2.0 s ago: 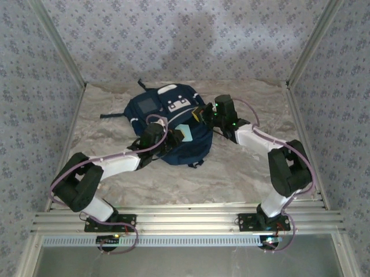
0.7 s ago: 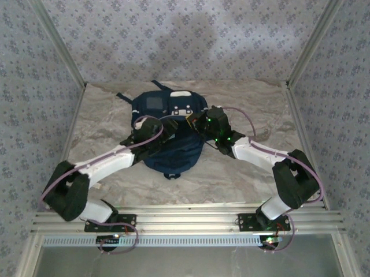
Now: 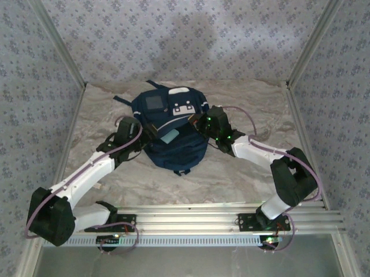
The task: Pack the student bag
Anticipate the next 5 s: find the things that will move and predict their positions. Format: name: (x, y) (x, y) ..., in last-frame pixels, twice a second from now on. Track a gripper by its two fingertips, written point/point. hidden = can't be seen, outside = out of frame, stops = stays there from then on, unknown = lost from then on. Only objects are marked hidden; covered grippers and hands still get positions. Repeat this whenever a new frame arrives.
navy blue backpack: (172, 127) (173, 123) (173, 120) (173, 118) (173, 118) (173, 118) (173, 118) (169, 118) (164, 118) (160, 118) (156, 119)
light teal notepad: (168, 135) hidden hidden hidden hidden hidden hidden hidden hidden (160, 125) (158, 125)
small clear plastic case: (97, 186) (97, 186) (97, 186) (97, 186) (101, 182) (113, 172) (125, 162) (140, 156) (155, 151) (165, 145) (165, 136)
left gripper: (156, 128)/(147, 141) (132, 140)/(123, 154) (112, 159)/(101, 181) (102, 168)/(92, 192) (105, 167)/(95, 187) (115, 161)/(107, 174) (125, 154)/(118, 162) (139, 148)/(133, 154) (154, 141)/(148, 148) (163, 135)/(157, 142) (162, 129)/(157, 136)
right gripper: (189, 119)/(192, 123) (198, 122)/(201, 127) (202, 122)/(205, 126) (203, 121)/(206, 126) (203, 120)/(206, 125) (203, 120)/(206, 125) (202, 120)/(205, 124) (194, 115)/(197, 120) (183, 110)/(186, 115) (175, 109)/(178, 113) (172, 113)/(175, 117)

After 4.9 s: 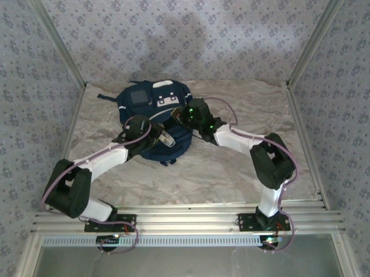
navy blue backpack: (157, 119) (154, 115) (154, 115) (154, 115) (154, 115) (156, 114) (162, 113) (170, 114) (173, 114) (174, 113) (177, 110)
light teal notepad: (158, 125) hidden hidden hidden (150, 128) (152, 126) hidden hidden hidden hidden hidden
small clear plastic case: (166, 138) (163, 128) (162, 127) (164, 128) (162, 128) (164, 125) hidden hidden hidden hidden hidden
left gripper: (162, 130)/(157, 137) (160, 121)/(156, 129) (160, 110)/(156, 128) (163, 117)/(155, 132) (132, 118)/(125, 132) (141, 120)/(132, 134) (157, 124)/(146, 139) (160, 116)/(148, 131) (155, 112)/(144, 126) (153, 117)/(144, 130) (161, 124)/(152, 135)
right gripper: (172, 113)/(175, 117) (173, 114)/(176, 118) (176, 119)/(179, 123) (172, 128)/(173, 132) (162, 126)/(162, 131) (164, 121)/(165, 126) (172, 122)/(172, 126) (172, 128)/(173, 133) (165, 132)/(165, 138) (159, 126)/(161, 139) (167, 117)/(168, 136)

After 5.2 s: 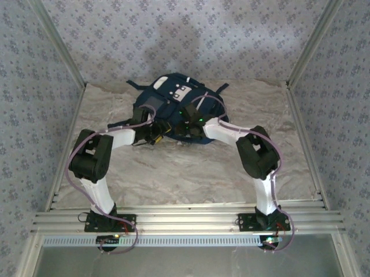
left gripper: (170, 128)/(160, 139) (172, 125)/(162, 137) (177, 120)/(171, 127) (184, 120)/(178, 128) (190, 120)/(185, 128) (197, 121)/(191, 129) (180, 117)/(172, 129) (178, 122)/(169, 134) (178, 123)/(169, 136) (178, 122)/(169, 136) (171, 126)/(163, 138)
right gripper: (179, 115)/(176, 133) (181, 123)/(181, 130) (188, 117)/(189, 124) (193, 119)/(193, 126) (197, 121)/(197, 127) (201, 123)/(201, 129) (196, 122)/(197, 129) (195, 128)/(198, 134) (196, 130)/(200, 136) (186, 127)/(189, 134) (175, 126)/(178, 131)

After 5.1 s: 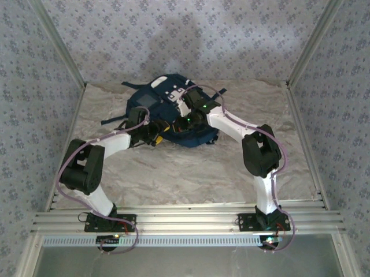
navy blue backpack: (172, 110) (172, 109) (172, 109) (172, 110) (171, 112) (168, 118) (161, 121) (154, 121) (150, 120) stops
left gripper: (169, 127)/(161, 139) (170, 129)/(165, 135) (169, 129)/(167, 133) (166, 130)/(164, 134) (162, 130)/(160, 134) (149, 131)/(147, 135) (145, 131)/(139, 142) (143, 132)/(135, 148) (142, 135)/(136, 151) (142, 139)/(135, 152) (142, 140)/(134, 154)
right gripper: (173, 126)/(176, 131) (172, 126)/(175, 131) (177, 128)/(179, 134) (188, 125)/(190, 130) (200, 117)/(202, 121) (199, 124)/(201, 129) (178, 133)/(181, 139) (158, 138)/(161, 143) (152, 137)/(154, 142) (159, 134)/(161, 140) (174, 127)/(177, 132)

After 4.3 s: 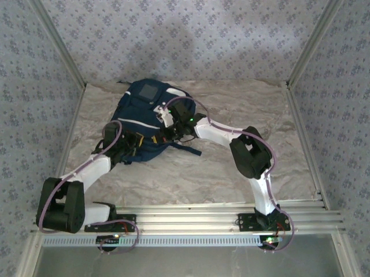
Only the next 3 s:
navy blue backpack: (150, 120) (150, 121) (150, 122) (162, 119) (172, 119) stops
left gripper: (143, 138)/(136, 151) (142, 140)/(134, 153) (141, 141)/(133, 155) (159, 134)/(149, 148) (170, 122)/(155, 137) (125, 124)/(115, 132) (119, 135)/(113, 140)
right gripper: (153, 137)/(155, 143) (168, 130)/(171, 135) (184, 123)/(186, 128) (206, 127)/(208, 133) (242, 133)/(242, 140) (247, 136)/(247, 144) (243, 135)/(243, 142)

